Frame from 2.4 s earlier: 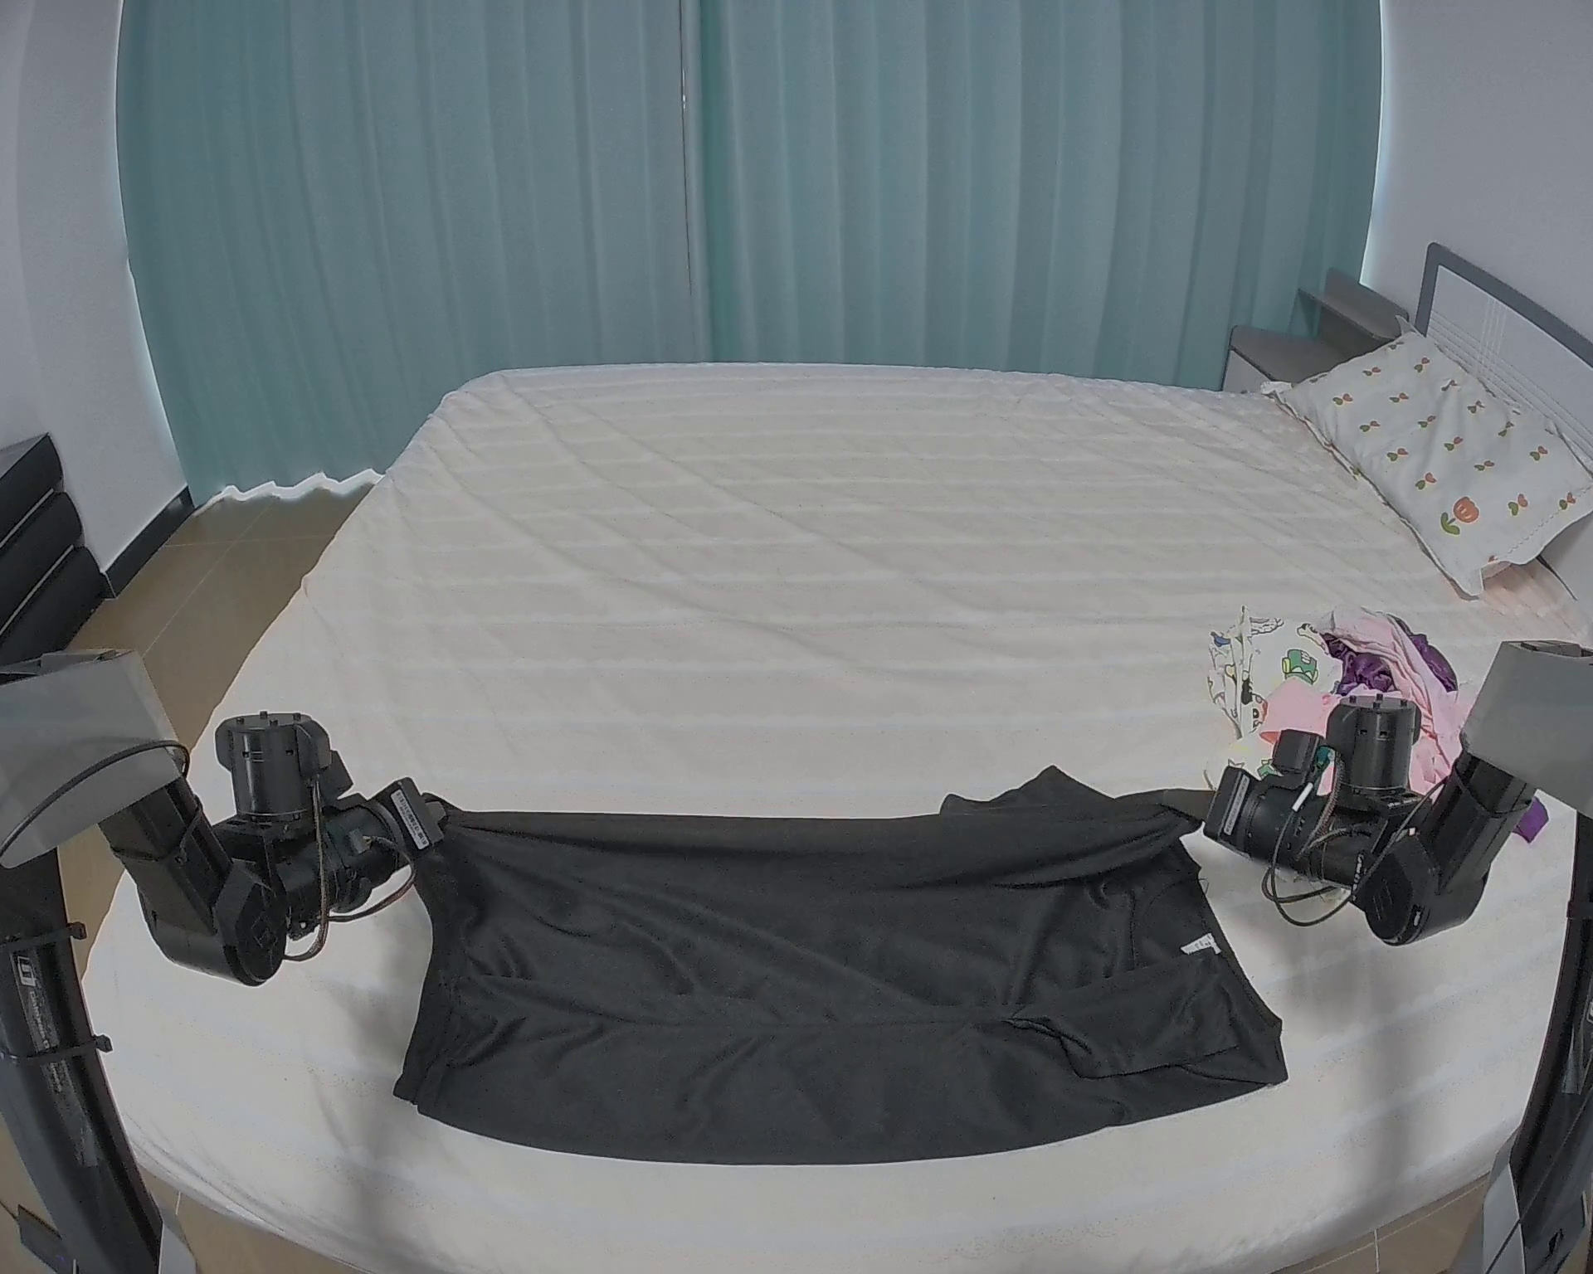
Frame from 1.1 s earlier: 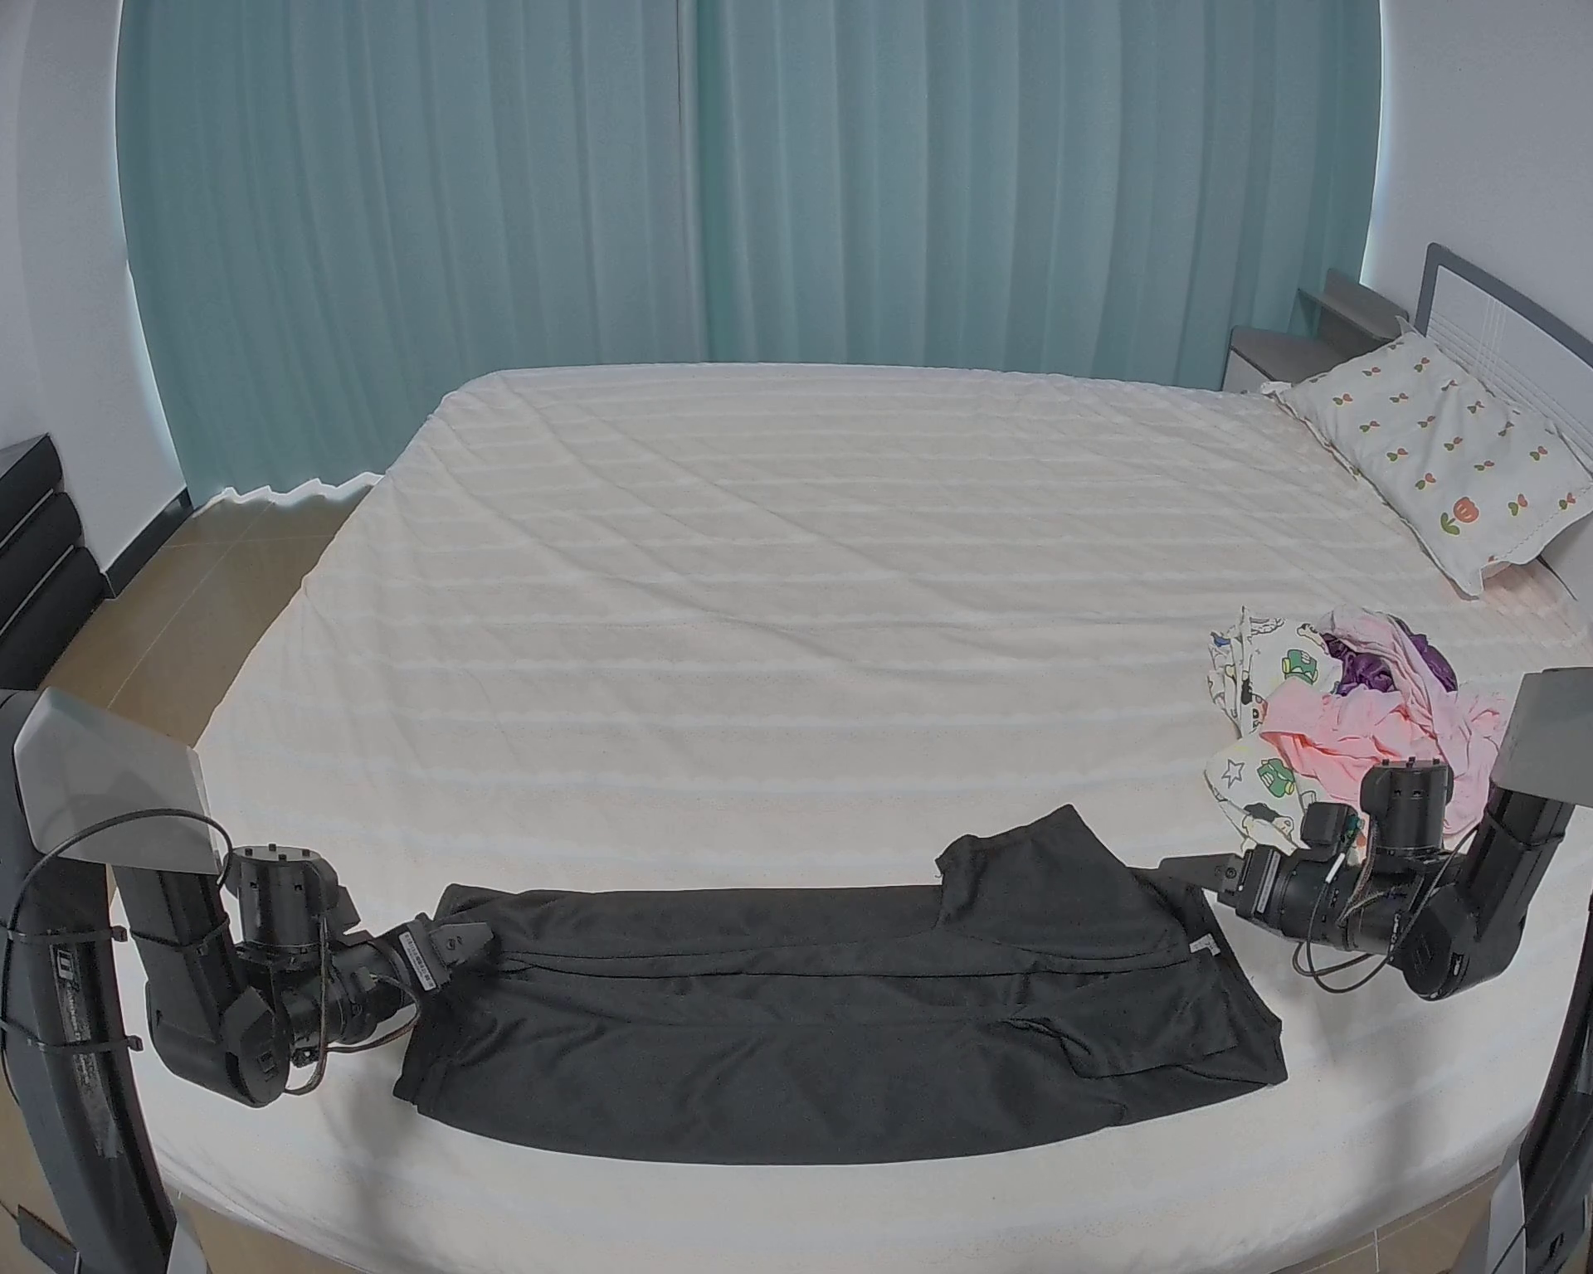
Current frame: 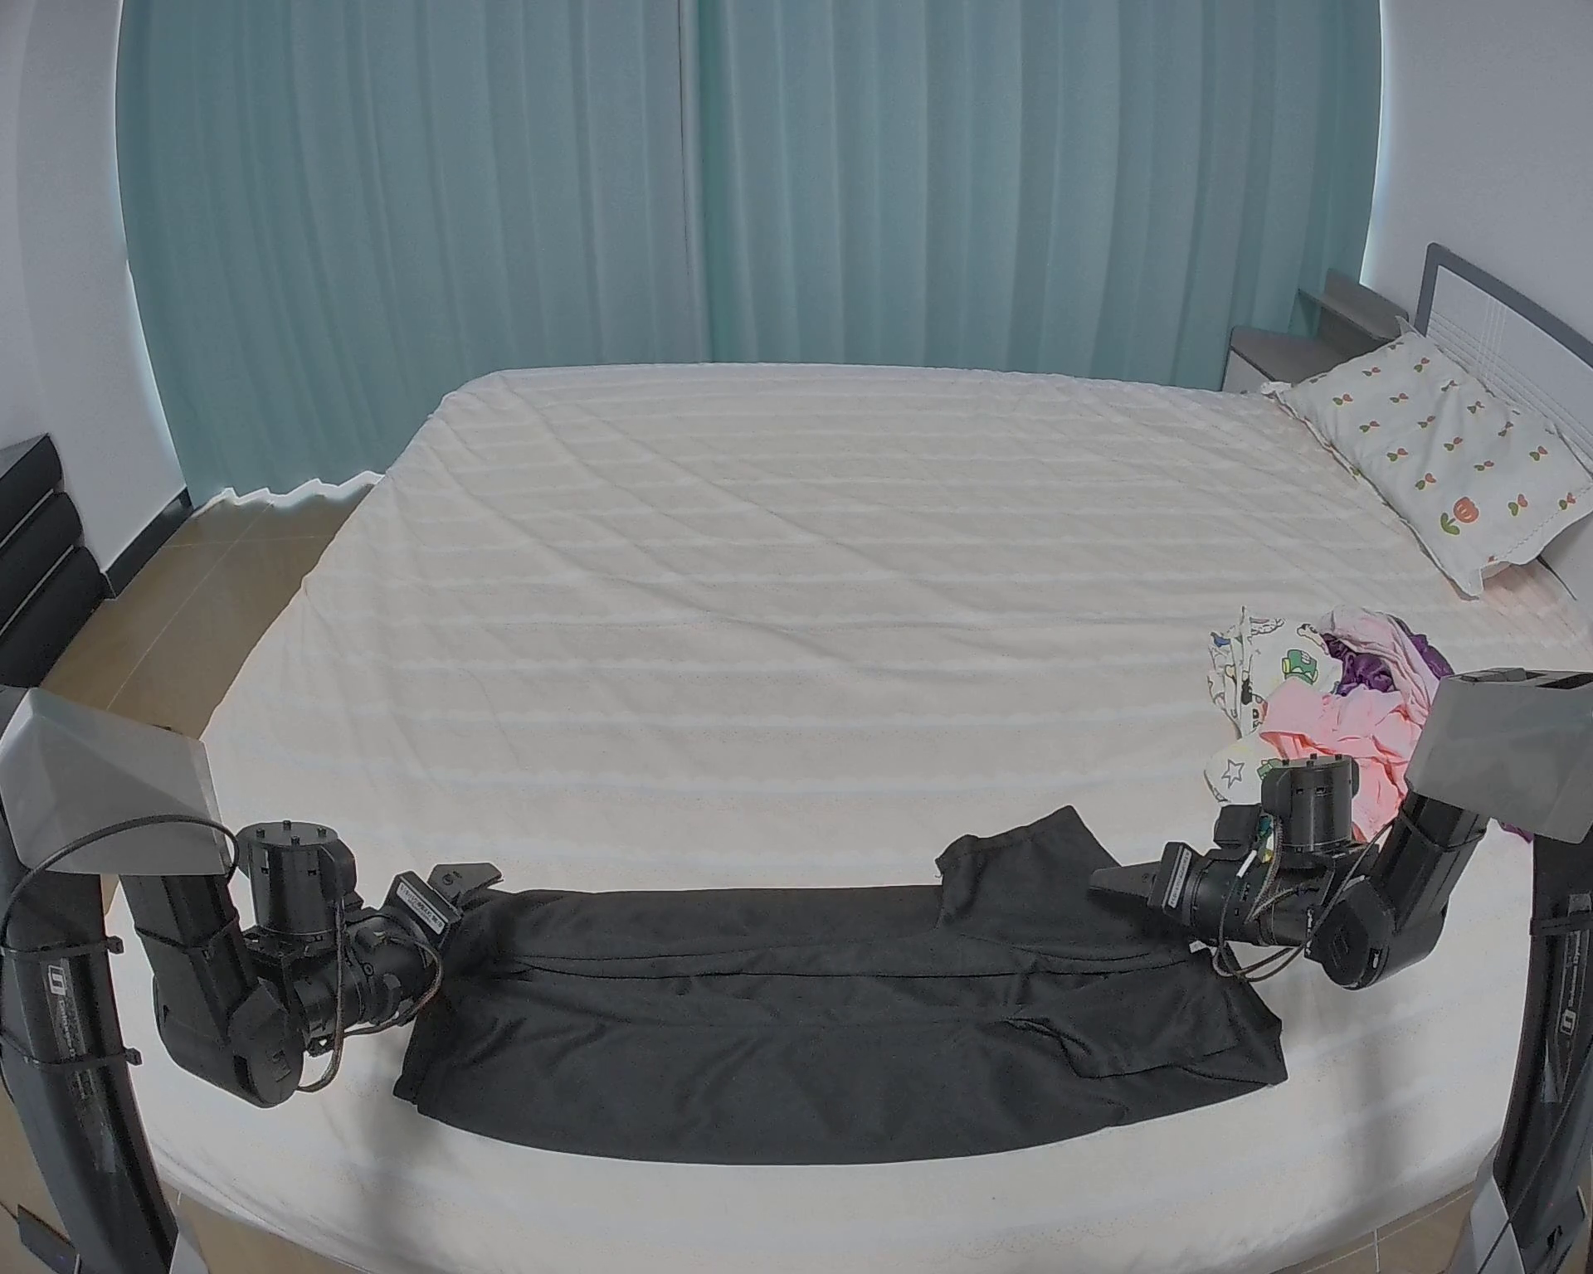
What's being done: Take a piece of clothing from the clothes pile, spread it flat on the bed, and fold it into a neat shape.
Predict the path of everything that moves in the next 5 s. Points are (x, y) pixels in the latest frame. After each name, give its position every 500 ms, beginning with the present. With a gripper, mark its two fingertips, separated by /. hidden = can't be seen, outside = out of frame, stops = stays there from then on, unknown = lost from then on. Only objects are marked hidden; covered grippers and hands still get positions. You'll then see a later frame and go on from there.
robot's left gripper: (452, 960)/(497, 874) (453, 962)/(497, 878) (454, 968)/(499, 883) (432, 958)/(485, 880) (400, 978)/(470, 912) (417, 969)/(471, 921) (439, 926)/(443, 922) (438, 903)/(441, 898) stops
robot's right gripper: (1094, 874)/(1128, 895) (1139, 912)/(1142, 914) (1159, 937)/(1168, 942) (1157, 894)/(1212, 925) (1165, 887)/(1219, 919) (1162, 891)/(1216, 923) (1176, 852)/(1231, 909) (1139, 909)/(1203, 980) (1113, 908)/(1181, 978) (1097, 933)/(1171, 997) (1133, 957)/(1138, 961)

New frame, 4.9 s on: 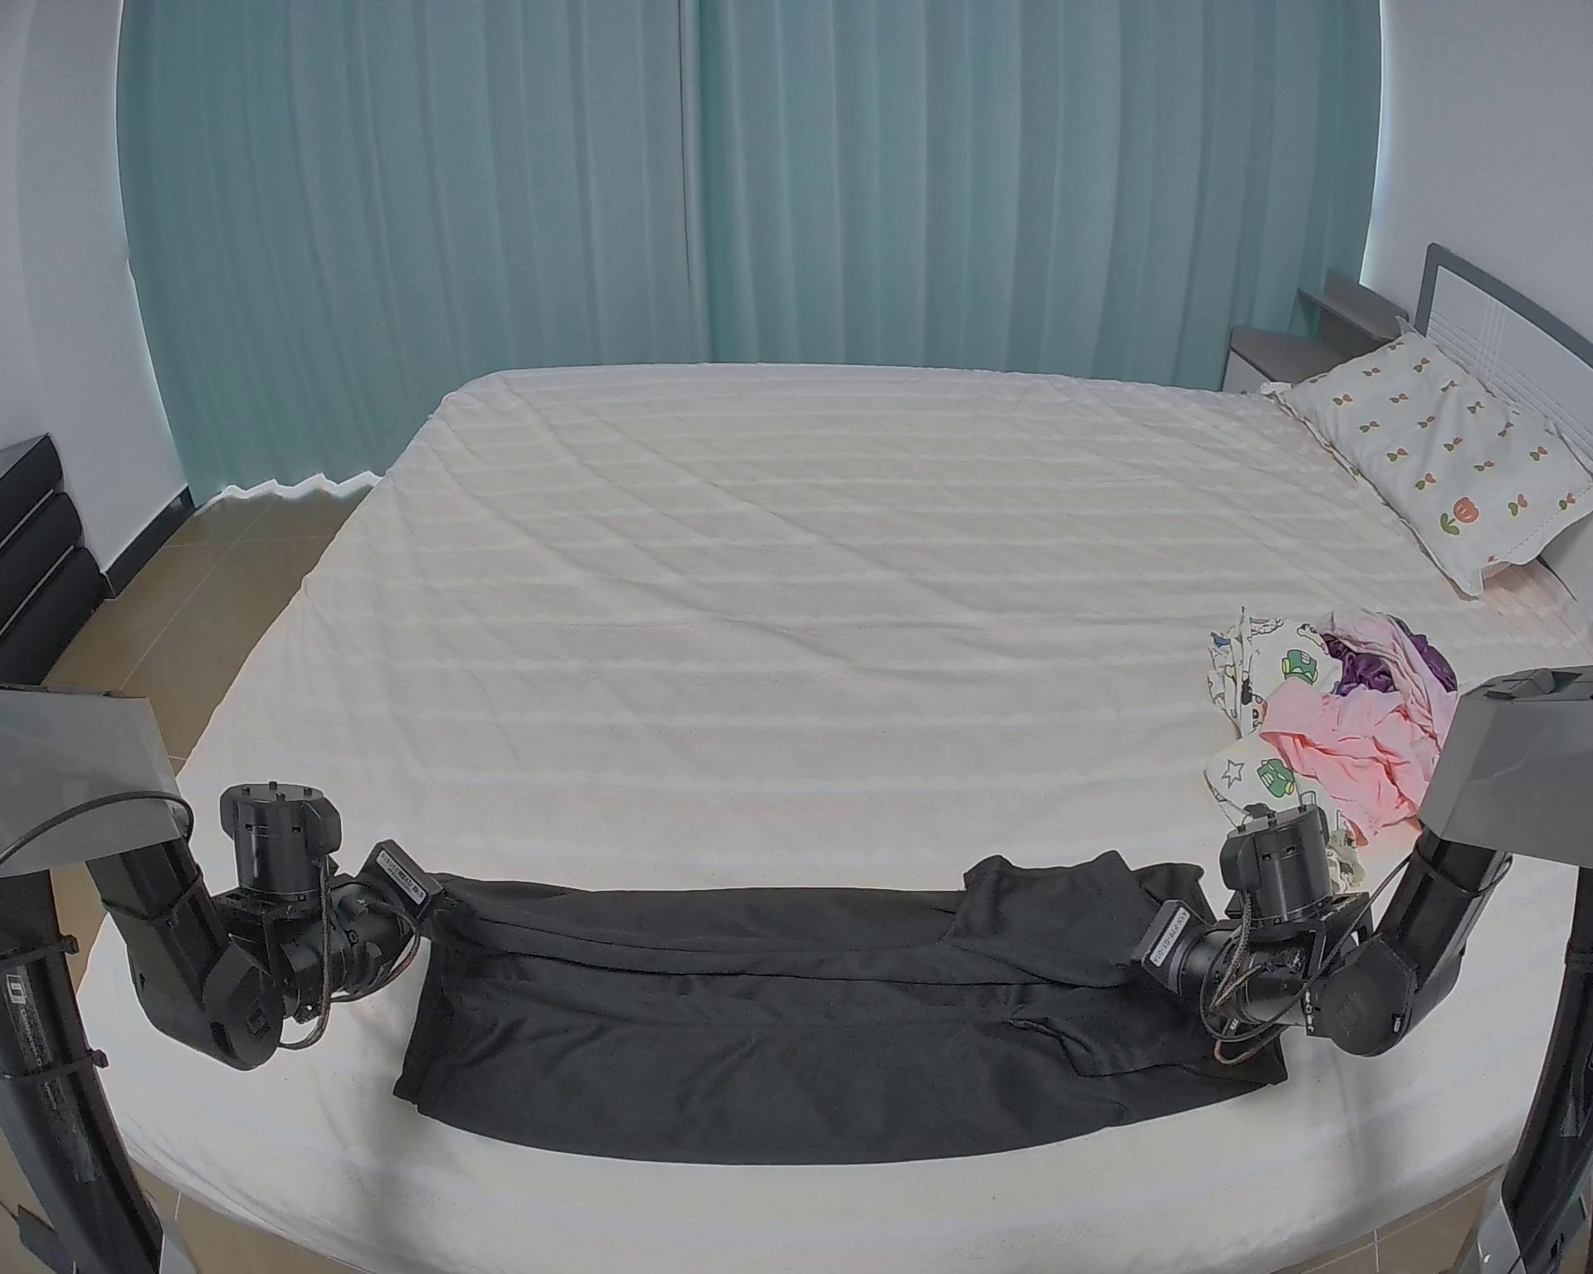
robot's left gripper: (434, 893)/(437, 888) (427, 839)/(430, 833) (402, 818)/(405, 812) (424, 945)/(428, 940) (415, 1013)/(477, 953) (369, 941)/(430, 871) (413, 918)/(488, 869) (428, 914)/(493, 890) (442, 889)/(447, 887) (432, 867)/(437, 864) (384, 908)/(458, 861)
robot's right gripper: (1126, 956)/(1141, 969) (1148, 880)/(1151, 885) (1172, 841)/(1175, 846) (1170, 939)/(1174, 943) (1149, 920)/(1204, 969) (1180, 882)/(1239, 952) (1175, 898)/(1229, 971) (1178, 889)/(1230, 963) (1178, 894)/(1230, 967) stops

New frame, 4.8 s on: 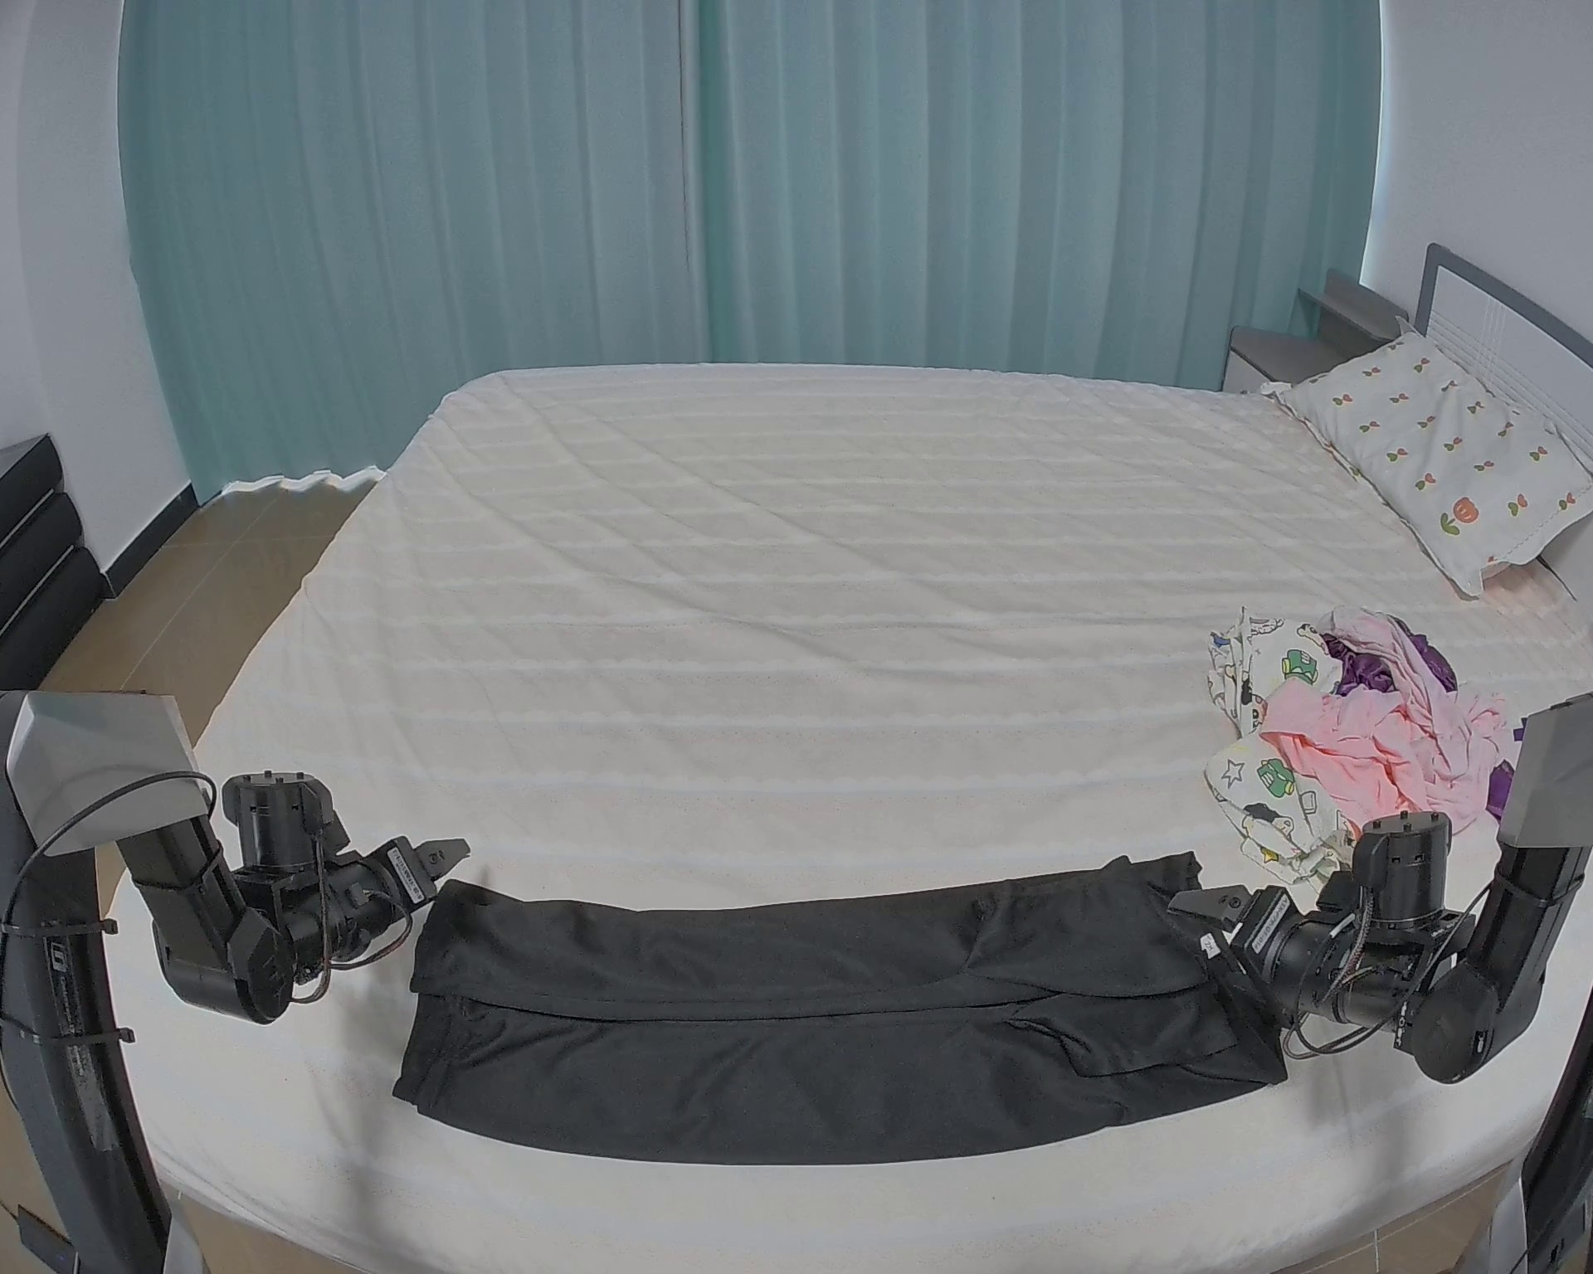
robot's left gripper: (397, 890)/(465, 848) (376, 984)/(456, 952) (404, 1029)/(500, 1030) (440, 1026)/(538, 1029) (473, 1038)/(484, 1038) (451, 1027)/(457, 1027) (390, 1032)/(484, 1013) (396, 1073)/(476, 1032) (391, 1099)/(470, 1051) (403, 1097)/(467, 1060) (422, 1091)/(428, 1088)
robot's right gripper: (1177, 901)/(1229, 974) (1177, 913)/(1229, 985) (1176, 922)/(1229, 993) (1175, 923)/(1229, 994) (1174, 925)/(1228, 996) (1171, 931)/(1226, 1001) (1187, 914)/(1238, 985) (1197, 923)/(1247, 994) stops

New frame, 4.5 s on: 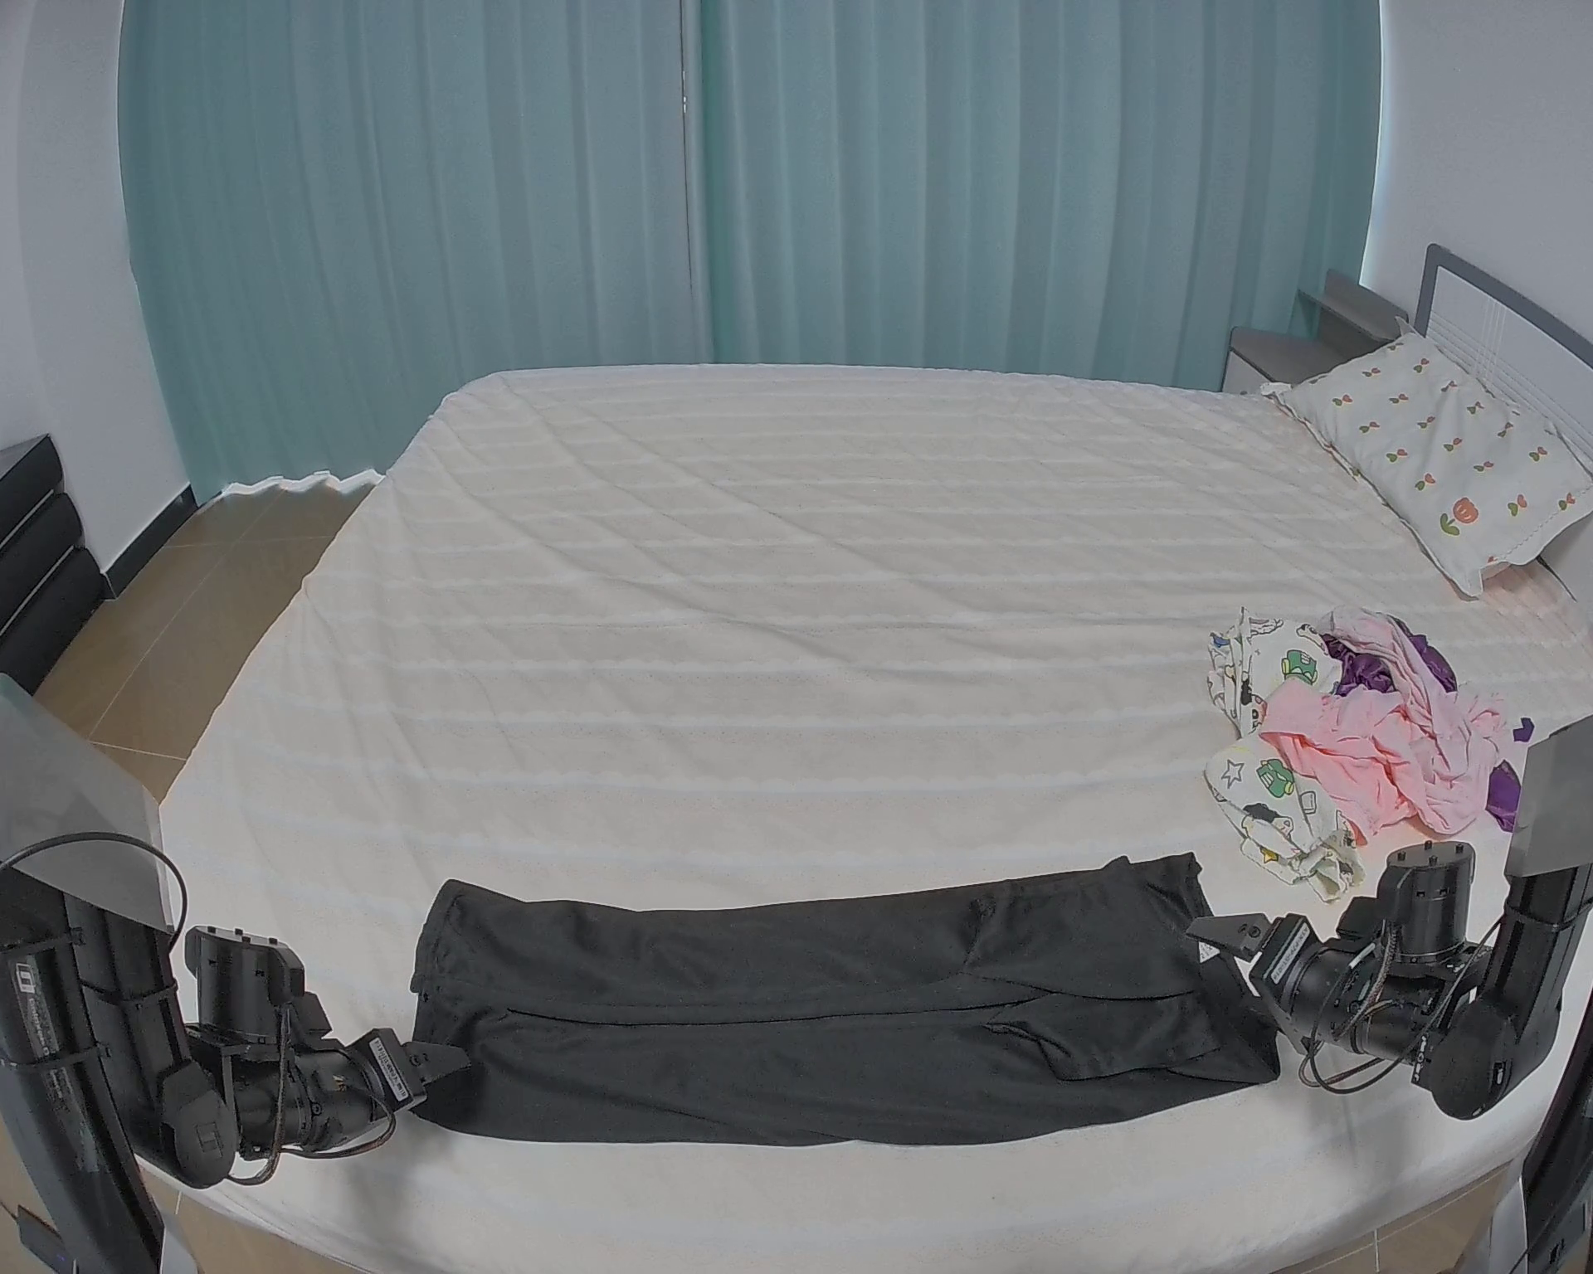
black shirt: (836, 1010) (835, 1012) (834, 1013) (834, 1013) (834, 1013) (834, 1013) (834, 1013) (830, 1012) (808, 1008) stops
robot's left gripper: (403, 1097)/(467, 1060) (422, 1091)/(428, 1088) (415, 1097)/(422, 1093) (369, 1087)/(451, 1039) (397, 1016)/(488, 998) (403, 991)/(494, 981) (423, 1006)/(515, 998) (464, 996)/(471, 995) (402, 971)/(409, 970) (377, 948)/(384, 947) (439, 957)/(446, 956)

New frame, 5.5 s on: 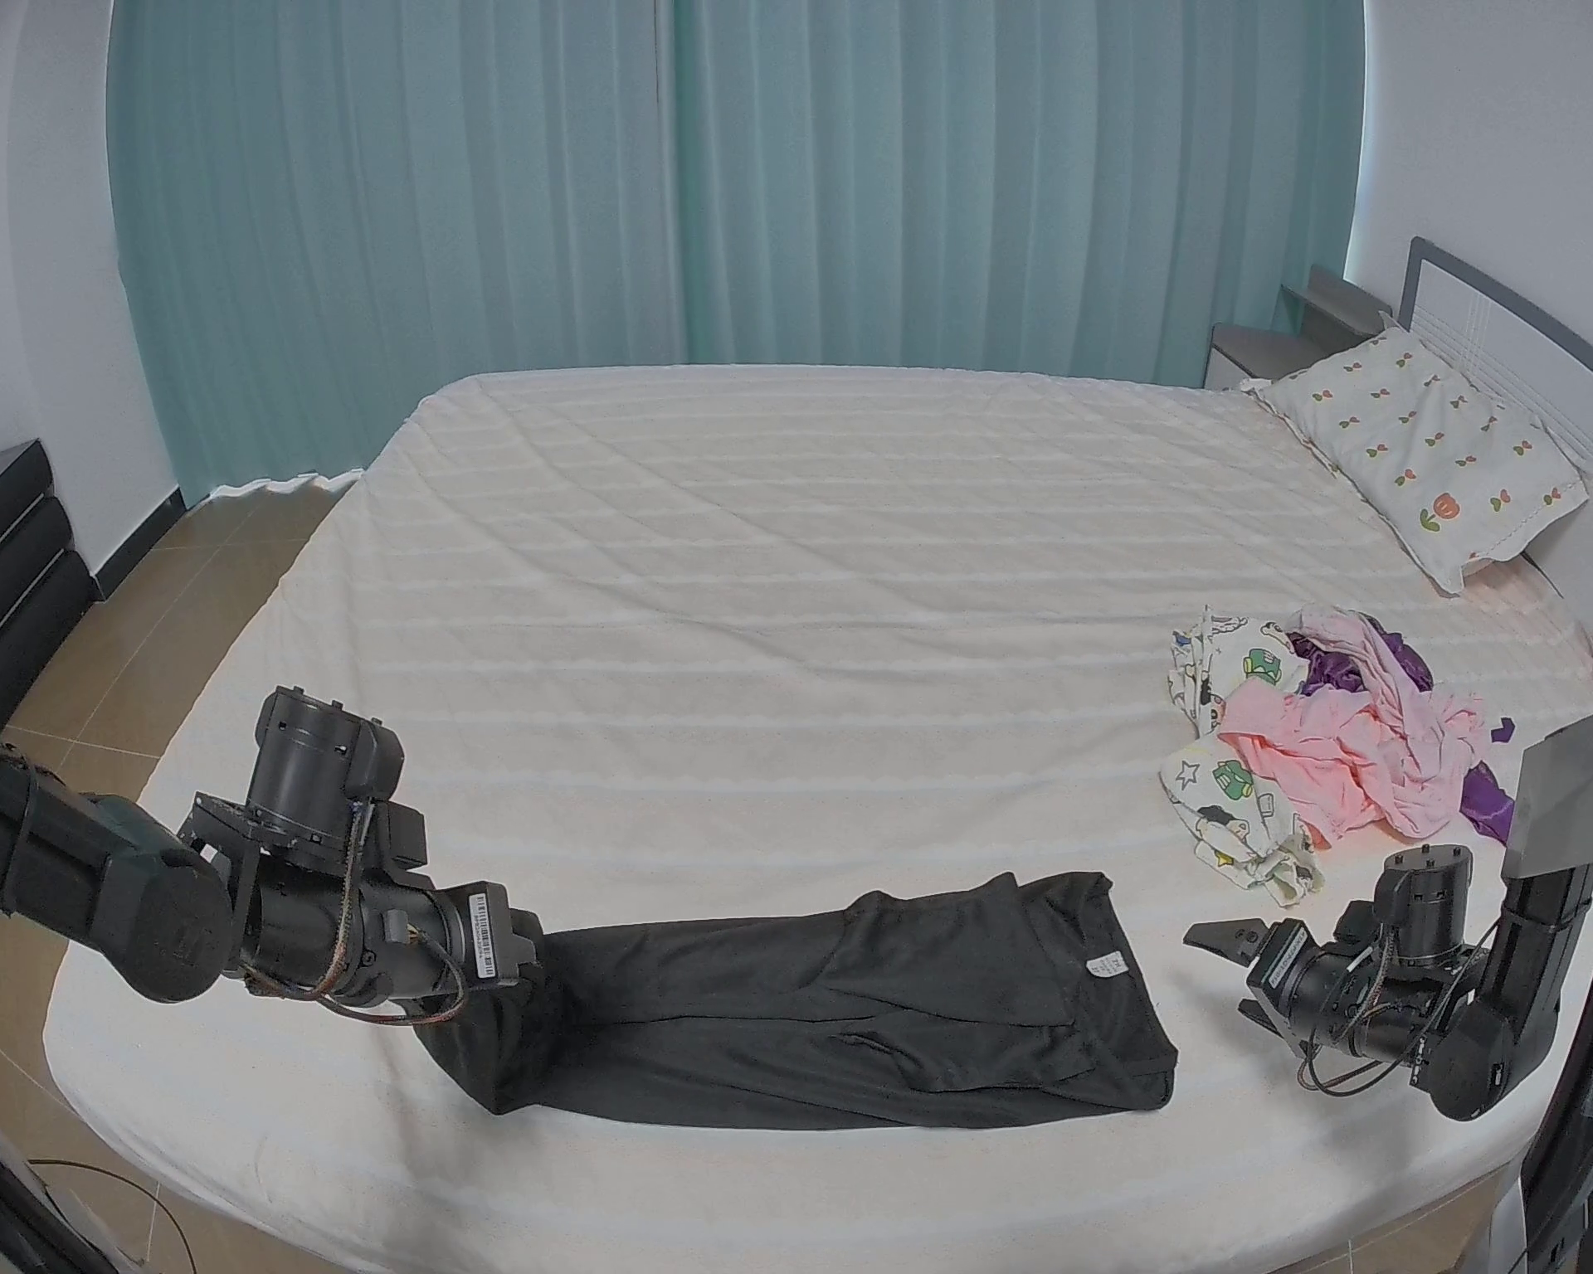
black shirt: (794, 1008) (742, 1013) (677, 1018) (672, 1020) (667, 1023) (662, 1025) (666, 986) (679, 974) (740, 976) (813, 981) (886, 985)
robot's left gripper: (522, 955)/(531, 954) (608, 932)/(618, 930) (710, 935)/(721, 932) (770, 937)/(780, 933) (787, 969)/(863, 945) (692, 988)/(832, 934) (538, 1067)/(649, 985) (497, 1029)/(576, 929) (487, 1035)/(560, 937) (488, 1047)/(555, 954) (482, 1103)/(548, 1017)
robot's right gripper: (1194, 931)/(1245, 1001) (1194, 931)/(1245, 1000) (1193, 930)/(1245, 999) (1192, 931)/(1243, 1000) (1190, 933)/(1241, 1002) (1188, 936)/(1240, 1005) (1144, 945)/(1203, 1007) (1058, 924)/(1128, 977) (939, 884)/(1026, 936) (886, 894)/(978, 941) (860, 913)/(951, 957)

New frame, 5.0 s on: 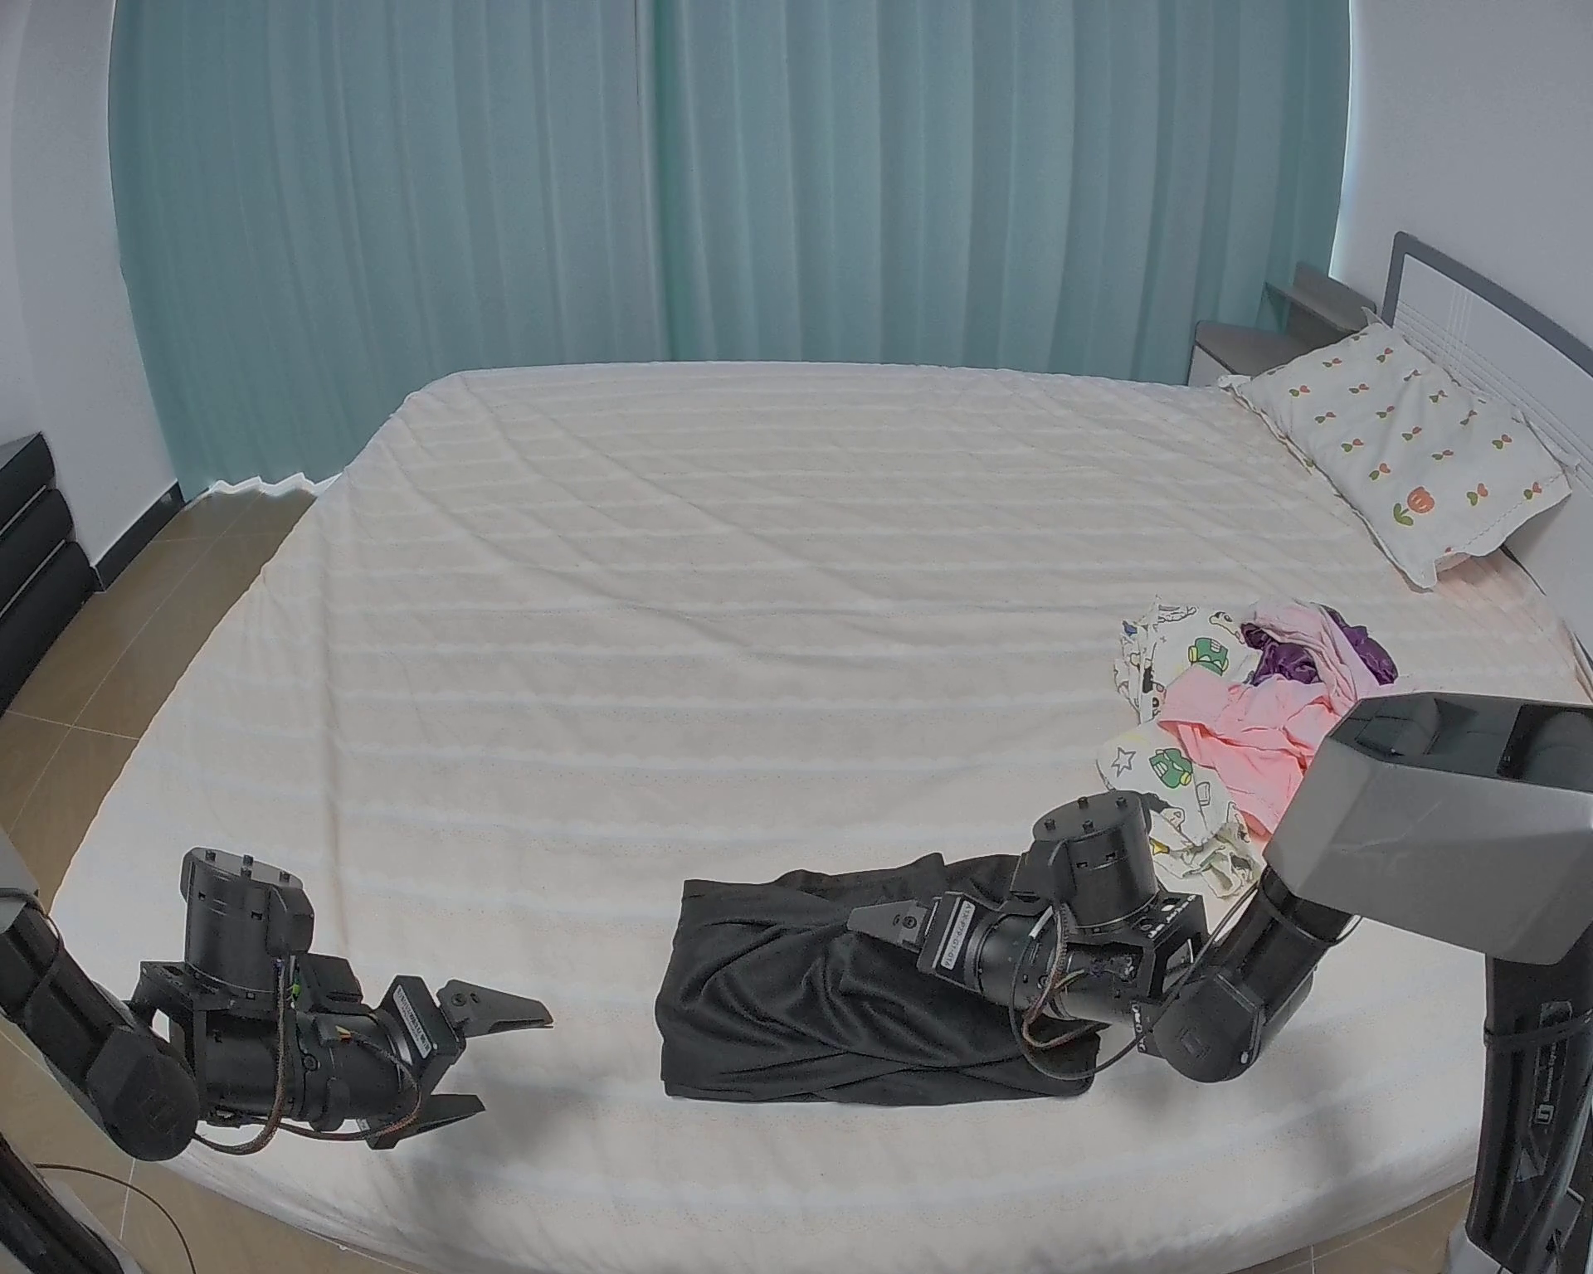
robot's right gripper: (860, 913)/(951, 957) (927, 864)/(1009, 916) (912, 863)/(994, 914) (891, 900)/(940, 919) (1006, 889)/(1010, 892) (1050, 862)/(1054, 864) (1009, 822)/(1078, 877) (971, 801)/(1045, 856) (942, 883)/(1027, 909) (984, 937)/(1033, 945) (1047, 972)/(1052, 972)

